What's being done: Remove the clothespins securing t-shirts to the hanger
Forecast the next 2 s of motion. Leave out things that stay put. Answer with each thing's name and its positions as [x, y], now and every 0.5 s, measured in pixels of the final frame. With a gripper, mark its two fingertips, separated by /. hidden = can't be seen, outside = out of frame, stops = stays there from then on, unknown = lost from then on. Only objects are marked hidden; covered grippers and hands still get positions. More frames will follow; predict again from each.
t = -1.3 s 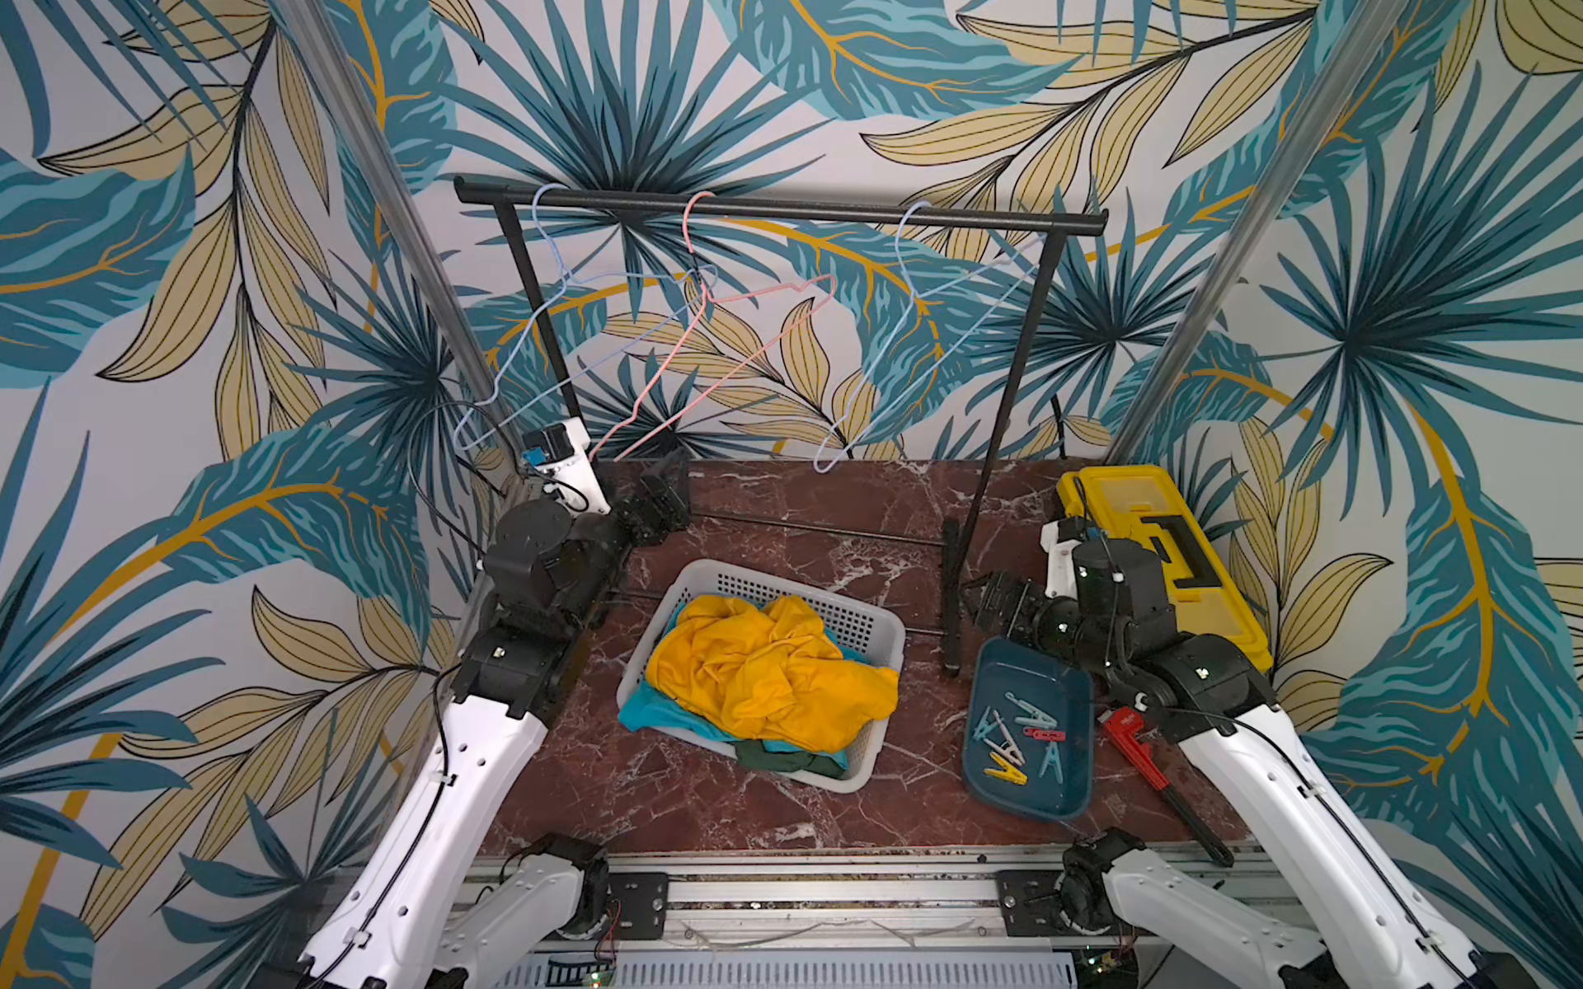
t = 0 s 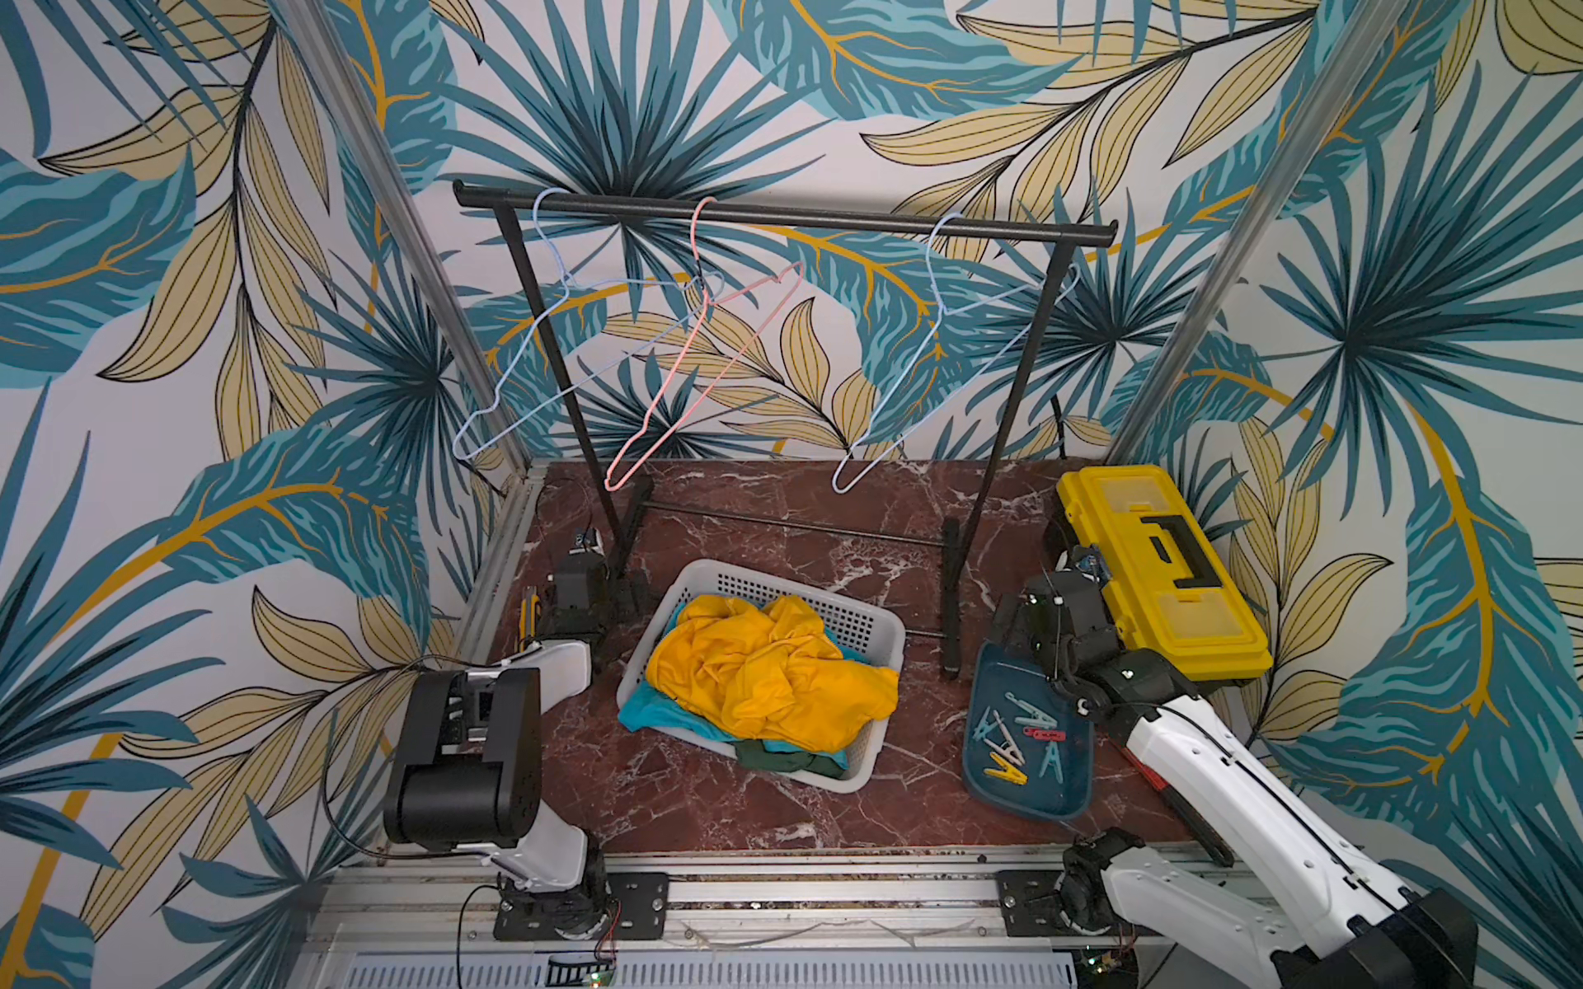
light blue wire hanger: [945, 356] [928, 358] [911, 360] [902, 360] [923, 354]
robot's right gripper: [1004, 605]/[1072, 624] [1021, 593]/[1088, 613] [1055, 583]/[1120, 611] [1057, 569]/[1121, 592] [1027, 584]/[1088, 597]

